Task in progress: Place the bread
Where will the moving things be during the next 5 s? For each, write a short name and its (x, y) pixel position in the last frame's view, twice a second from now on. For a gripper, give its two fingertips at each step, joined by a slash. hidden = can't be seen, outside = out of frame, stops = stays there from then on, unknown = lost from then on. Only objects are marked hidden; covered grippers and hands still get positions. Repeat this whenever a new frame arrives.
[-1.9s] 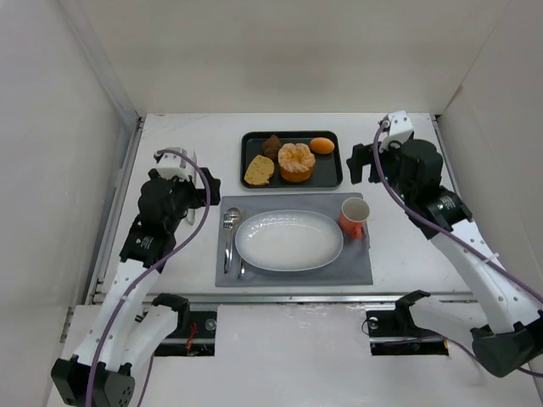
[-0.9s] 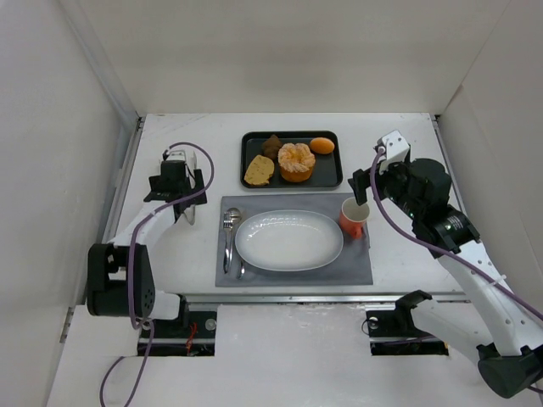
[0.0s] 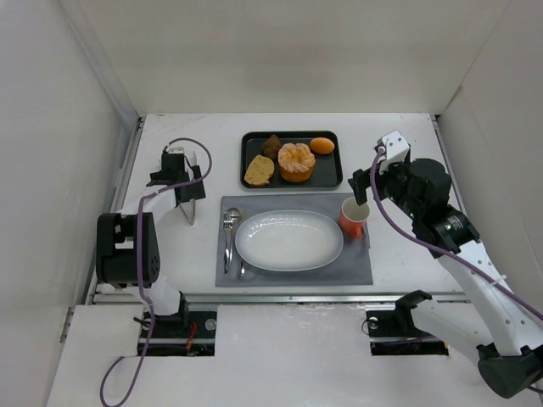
metal tongs: (184, 186) (184, 186) (184, 186) (185, 186) (180, 172) (202, 155) (231, 159) (249, 169) (251, 176) (253, 184) (253, 191)
robot's left gripper: (170, 199)/(198, 194) (173, 201)/(200, 196) (176, 203)/(198, 199) (185, 200)/(192, 199) (185, 193)/(191, 191) (199, 164)/(206, 164) (227, 167)/(235, 167) (243, 179)/(252, 181) (246, 182)/(255, 186) (250, 189)/(259, 193) (252, 192)/(262, 197)

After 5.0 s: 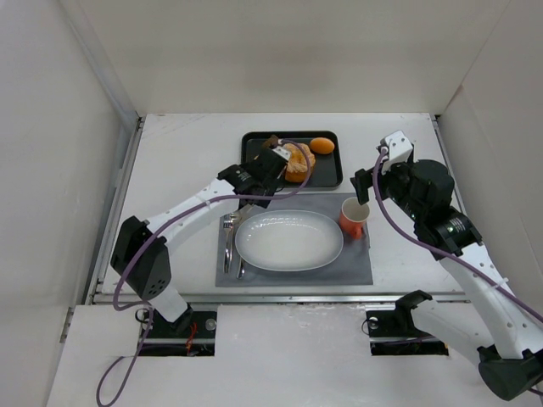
metal tongs: (253, 191) (253, 194) (253, 194) (253, 193) (251, 189) (250, 190) (258, 226) (271, 245) (273, 249) (273, 249) (259, 216)
yellow bread slice: hidden (259, 170) (259, 170) (259, 170) (260, 166) (257, 157) hidden (294, 225) (296, 232) stops
robot's left gripper: (252, 193)/(262, 198) (253, 195)/(263, 201) (253, 196)/(262, 202) (256, 196)/(262, 200) (258, 188)/(264, 191) (256, 185)/(262, 188) (269, 224)/(275, 228) (277, 257)/(282, 262) (280, 263)/(288, 271) (280, 264)/(290, 274) (260, 236)/(272, 242)

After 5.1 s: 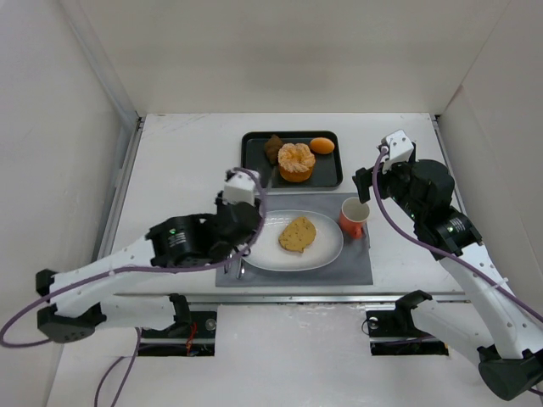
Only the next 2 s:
metal tongs: (256, 208) (194, 176) (189, 168) (195, 186) (192, 186)
robot's left gripper: (243, 217)/(255, 220) (196, 182)/(205, 180) (190, 182)/(200, 181) (190, 199)/(203, 197) (183, 195)/(210, 189)

